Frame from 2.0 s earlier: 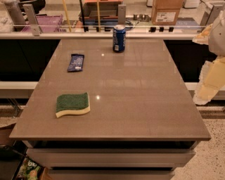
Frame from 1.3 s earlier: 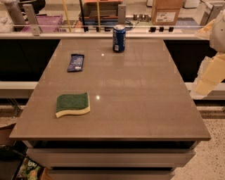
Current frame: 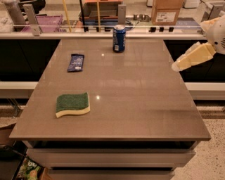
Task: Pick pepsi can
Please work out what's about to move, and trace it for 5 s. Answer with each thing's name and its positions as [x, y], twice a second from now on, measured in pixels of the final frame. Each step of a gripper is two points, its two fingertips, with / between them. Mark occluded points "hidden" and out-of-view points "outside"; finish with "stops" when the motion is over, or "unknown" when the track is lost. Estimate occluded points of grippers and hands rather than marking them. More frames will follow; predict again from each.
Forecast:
robot gripper: [174, 67]/[201, 24] [162, 60]/[192, 20] [158, 57]/[189, 19] [150, 52]/[182, 16] [137, 47]/[168, 16] [128, 44]/[161, 18] [122, 42]/[155, 22] [121, 42]/[152, 26] [122, 42]/[149, 28] [122, 40]/[146, 27] [119, 38]/[140, 25]

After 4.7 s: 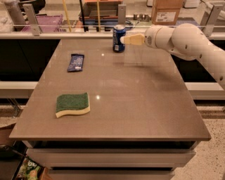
blue pepsi can: [119, 39] [119, 39] [119, 39] [119, 39] [119, 39] [119, 39] [118, 39] [117, 38] [118, 37] [119, 34] [121, 26]
robot gripper: [122, 40]/[144, 26] [118, 37]/[138, 25] [114, 36]/[132, 24] [111, 35]/[127, 25] [108, 35]/[123, 25] [111, 32]/[115, 27] [111, 32]/[114, 27] [110, 32]/[113, 27] [110, 30]/[114, 25] [111, 27]/[115, 22] [113, 20]/[117, 15]

